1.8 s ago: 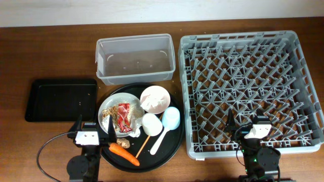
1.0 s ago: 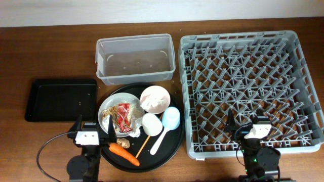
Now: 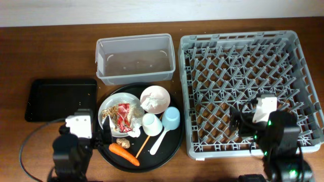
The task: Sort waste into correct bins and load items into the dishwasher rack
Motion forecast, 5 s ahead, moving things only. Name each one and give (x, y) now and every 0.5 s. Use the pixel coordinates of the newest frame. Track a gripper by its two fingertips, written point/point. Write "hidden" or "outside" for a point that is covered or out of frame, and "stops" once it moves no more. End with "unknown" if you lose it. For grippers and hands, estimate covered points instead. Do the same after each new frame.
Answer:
light blue cup: (171, 118) (171, 118) (171, 118) (171, 118) (219, 80) (302, 103) (301, 105) (299, 105) stops
white cup: (151, 124) (151, 124) (151, 124) (151, 124) (151, 124) (151, 124) (151, 124) (151, 124) (151, 124) (151, 124) (174, 101)
robot's left gripper: (78, 118)/(107, 117) (81, 123)/(109, 122) (81, 123)/(109, 122) (81, 123)/(109, 122) (81, 123)/(109, 122) (81, 123)/(109, 122) (81, 123)/(109, 122) (81, 123)/(109, 122) (71, 134)/(98, 126) (62, 139)/(88, 127) (62, 139)/(88, 127)
robot's right gripper: (231, 108)/(258, 107) (178, 122)/(198, 106) (162, 125)/(178, 108) (165, 122)/(176, 111) (219, 80)/(235, 79) (303, 95)/(317, 104) (301, 94)/(314, 103) (284, 92)/(302, 104) (153, 116)/(170, 100) (143, 126)/(157, 112) (147, 124)/(157, 114)

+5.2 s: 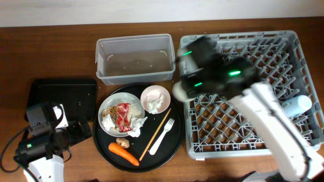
white cup: (183, 91) (280, 108) (287, 120) (278, 120) (273, 119) (273, 119) hidden hidden hidden hidden hidden
red wrapper: (124, 118) (124, 118) (124, 118) (124, 118) (124, 118) (124, 118) (120, 110) (117, 93) (120, 80) (123, 67) (121, 68)
robot's left gripper: (61, 139)/(88, 127) (61, 139)/(88, 127) (61, 139)/(88, 127) (61, 139)/(88, 127) (62, 138)/(88, 126) (100, 105)/(125, 106) (120, 116)/(126, 115) (95, 91)/(95, 91) (98, 50)/(98, 50) (106, 72)/(130, 72) (102, 120)/(117, 117)
robot's right gripper: (181, 88)/(195, 82) (281, 98)/(294, 105) (286, 110)/(300, 118) (278, 110)/(290, 118) (266, 98)/(291, 112) (206, 121)/(231, 117) stops

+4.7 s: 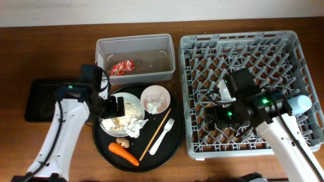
small crumpled white tissue: (108, 123) hidden hidden hidden (138, 69) hidden hidden (137, 69) (137, 69) hidden hidden
crumpled white napkin: (135, 127) (135, 127) (135, 127) (135, 127) (135, 127) hidden hidden (160, 64) stops
robot's left gripper: (98, 115)/(123, 111) (105, 123)/(114, 120) (109, 61)/(109, 61) (112, 75)/(136, 74) (131, 128)/(143, 131) (139, 85)/(139, 85) (139, 63)/(162, 67) (148, 104)/(167, 109) (151, 108)/(156, 110) (155, 61)/(155, 61) (146, 54)/(169, 59)

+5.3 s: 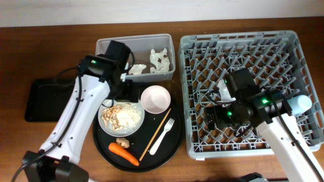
pink bowl: (155, 100) (155, 100) (155, 100) (154, 101) (165, 95) (255, 46) (296, 43) (294, 48) (283, 49) (271, 55) (252, 59)
robot's left gripper: (108, 97)/(135, 98) (75, 128)/(100, 116) (74, 128)/(99, 115) (74, 128)/(99, 115) (74, 128)/(99, 115) (74, 128)/(99, 115) (74, 127)/(99, 114) (75, 127)/(100, 114) stops
robot's right gripper: (206, 121)/(231, 117) (158, 95)/(177, 82) (160, 99)/(173, 91) (159, 102)/(172, 95) (166, 98)/(166, 97) (231, 48)/(231, 48) (317, 46)/(318, 46) (301, 51)/(301, 51) (286, 52)/(286, 52) (273, 63)/(274, 63) (245, 69)/(265, 72)

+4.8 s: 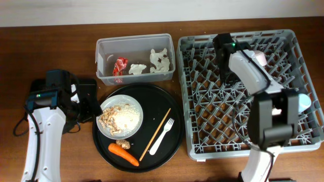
grey plate: (120, 117) (120, 117) (120, 117) (120, 116) (120, 116) (120, 116) (119, 113) (117, 110) (113, 102) (76, 90) (66, 83)
rice and food scraps: (119, 119) (119, 119) (119, 119) (120, 118) (120, 118) (120, 118) (118, 115) (116, 111) (111, 103) (72, 96) (66, 103)
orange carrot: (124, 154) (124, 154) (124, 154) (122, 154) (122, 154) (122, 154) (118, 152) (115, 151) stops
brown food lump: (123, 144) (123, 144) (123, 144) (122, 143) (122, 143) (122, 143) (119, 141) stops
white plastic fork: (162, 136) (162, 136) (162, 136) (161, 138) (161, 138) (161, 138) (158, 139) stops
robot's left gripper: (75, 125)/(100, 112) (91, 120)/(117, 113) (137, 108)/(159, 108) (141, 113)/(162, 109) (138, 116)/(153, 113) (141, 115)/(147, 114) (141, 115)/(141, 115) (142, 110)/(142, 110) (138, 104)/(138, 104) (101, 83)/(101, 83) (68, 74)/(68, 74)
robot's right gripper: (236, 79)/(244, 78) (236, 100)/(247, 102) (234, 109)/(244, 111) (234, 110)/(245, 112) (234, 110)/(245, 112) (234, 112)/(245, 114) stops

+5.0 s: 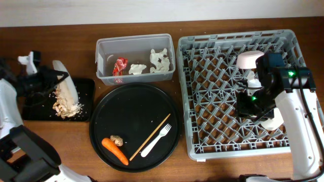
grey plate: (66, 83) (63, 82) (85, 93) (125, 112) (131, 115) (131, 115) (130, 116) (156, 85) hidden hidden hidden
brown food lump: (116, 140) (116, 140) (116, 140) (116, 140) (116, 140) (116, 140) (116, 140) (120, 144) stops
robot's left gripper: (68, 74)/(68, 74) (51, 74)/(51, 74) (95, 81)/(95, 81) (148, 118)/(148, 118) (124, 110)/(142, 110) (67, 126)/(86, 113) (61, 129)/(79, 114) stops
robot's right gripper: (235, 115)/(245, 117) (235, 115)/(245, 117) (235, 115)/(245, 117) (235, 116)/(245, 117) (228, 116)/(252, 119) (153, 106)/(169, 98) (148, 113)/(154, 111) (166, 89)/(166, 89) (255, 52)/(255, 52) (229, 66)/(230, 66) (197, 74)/(217, 71)

